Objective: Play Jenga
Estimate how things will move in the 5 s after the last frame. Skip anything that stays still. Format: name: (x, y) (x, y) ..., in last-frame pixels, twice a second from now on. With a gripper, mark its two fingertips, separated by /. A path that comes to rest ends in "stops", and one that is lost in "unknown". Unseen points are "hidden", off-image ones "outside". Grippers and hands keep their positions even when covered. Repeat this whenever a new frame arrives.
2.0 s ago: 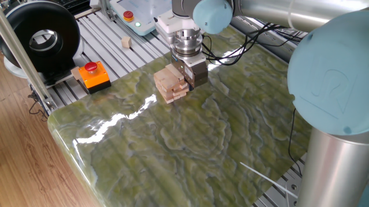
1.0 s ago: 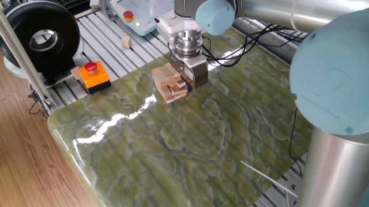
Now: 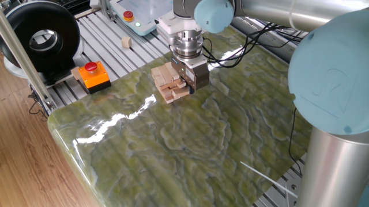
wooden Jenga block: (181, 91) (182, 92) (183, 93) (186, 95) (187, 95) (190, 98) (190, 101) (193, 102) (200, 98) (204, 84) (199, 71)
gripper: (189, 90)/(188, 89) (190, 91)/(189, 90) (191, 91)/(190, 90) (194, 93)/(193, 92) (196, 95)/(195, 94) (198, 97)/(197, 96) (198, 100)/(197, 99) (201, 102)/(200, 101) (208, 99)/(207, 98) (214, 86)/(213, 85) (208, 72)/(208, 71)

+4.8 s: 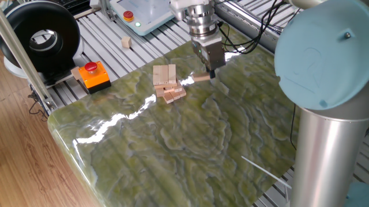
wooden Jenga block: (202, 76) (193, 64) (184, 58) (179, 54) (183, 54) (184, 55) (185, 53) (183, 51) (177, 51) (175, 49) (182, 43)
gripper: (211, 76)/(210, 75) (202, 64)/(202, 63) (193, 58)/(192, 56) (185, 53)/(185, 52) (194, 53)/(193, 52) (194, 55)/(194, 53) (195, 53)/(195, 52) (192, 51)/(192, 49) (187, 51)/(187, 50) (181, 54)/(181, 53) (190, 46)/(190, 45)

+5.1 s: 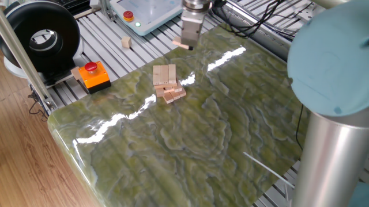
wooden Jenga block: (182, 43) (202, 48) (207, 59) (213, 64) stops
gripper: (192, 46)/(193, 44) (211, 48)/(211, 47) (214, 61)/(214, 60) (220, 65)/(220, 64) (223, 65)/(222, 64) (221, 65)/(220, 62) (220, 68)/(218, 58) (222, 67)/(219, 56) (211, 58)/(210, 46) (193, 49)/(194, 38) (186, 45)/(188, 36)

